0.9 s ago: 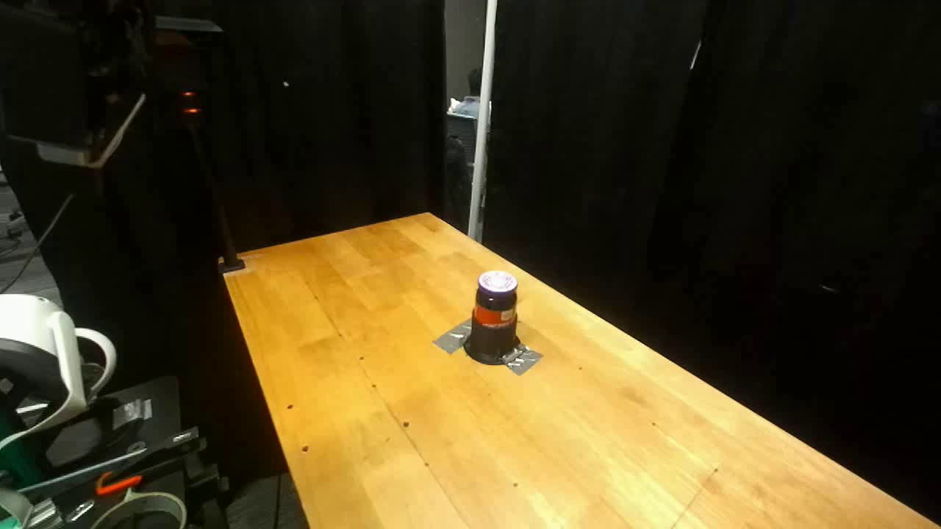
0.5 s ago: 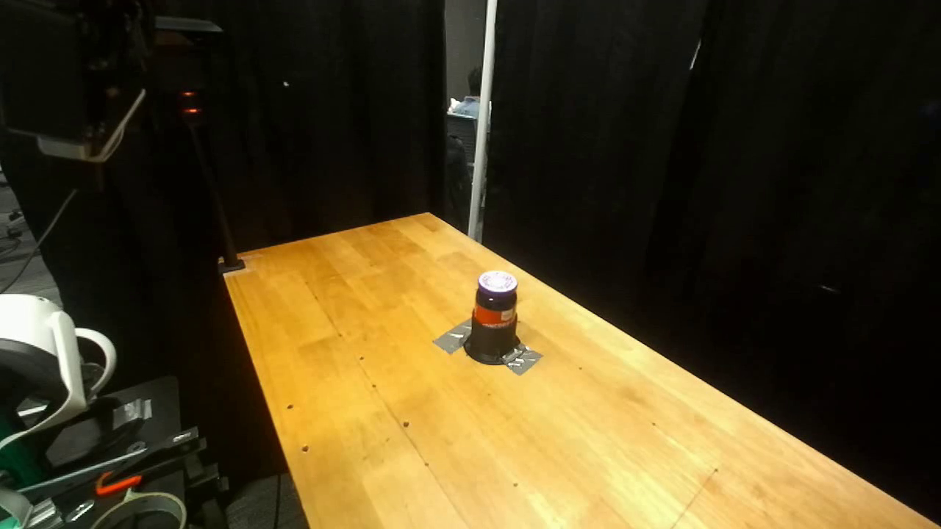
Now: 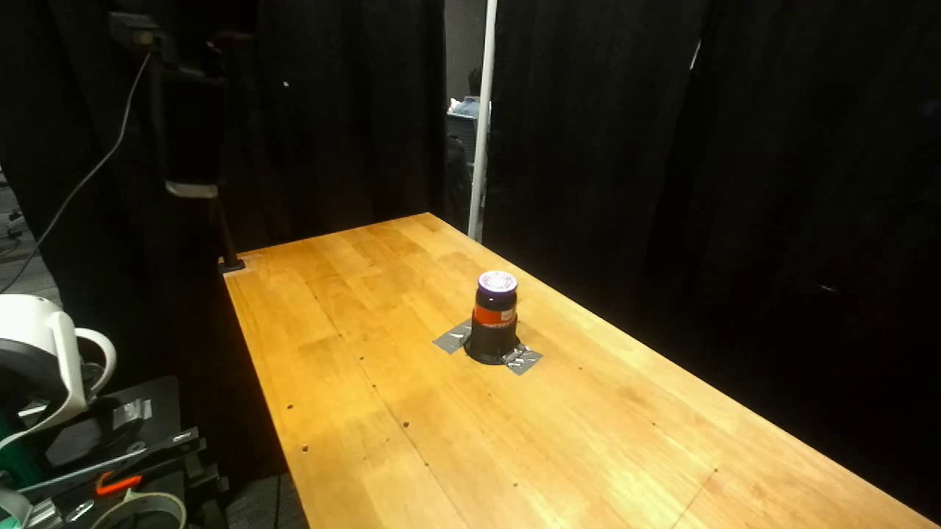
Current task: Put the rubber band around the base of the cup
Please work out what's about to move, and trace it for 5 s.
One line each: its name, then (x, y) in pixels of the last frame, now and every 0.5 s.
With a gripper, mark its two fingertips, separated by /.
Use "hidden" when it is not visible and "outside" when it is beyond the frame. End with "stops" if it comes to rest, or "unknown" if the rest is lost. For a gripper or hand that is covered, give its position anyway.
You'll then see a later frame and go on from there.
rubber band: (193, 178) (382, 222) (427, 236) (462, 248) (497, 260) (502, 268) (507, 275) (491, 284) (476, 286) (486, 300) (484, 303)
gripper: (192, 221)/(191, 158) (403, 267)/(358, 223) (478, 270)/(432, 242) (512, 285)/(469, 263) (517, 284)/(478, 264) (519, 289)/(481, 269) (526, 298)/(488, 280) (508, 305)/(470, 288) (492, 312)/(452, 293) (505, 323)/(465, 304) (500, 320)/(470, 305)

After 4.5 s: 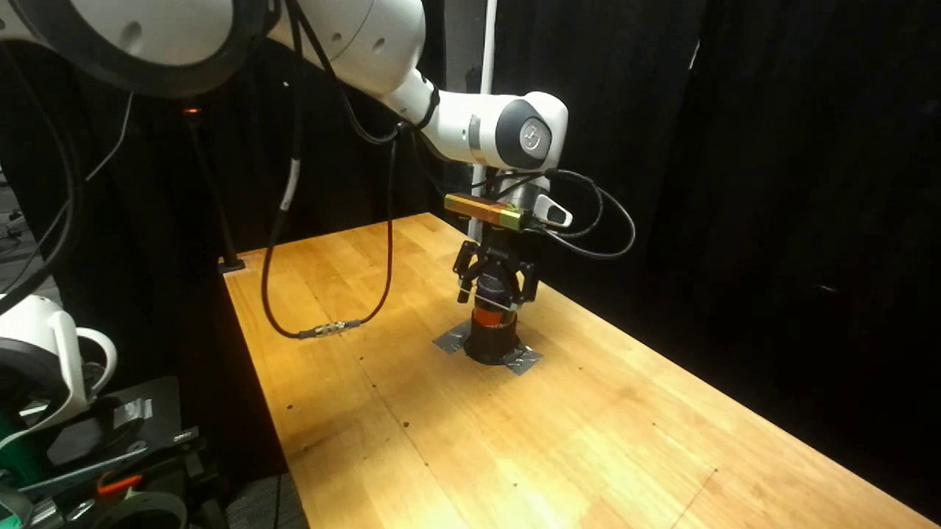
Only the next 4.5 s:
gripper: (504, 324)/(464, 304) (500, 320)/(470, 305) (474, 339)/(446, 321) (459, 339)/(448, 332) (468, 329)/(464, 326) (476, 322)/(472, 319) (454, 316)/(450, 312) (456, 303)/(452, 300) stops

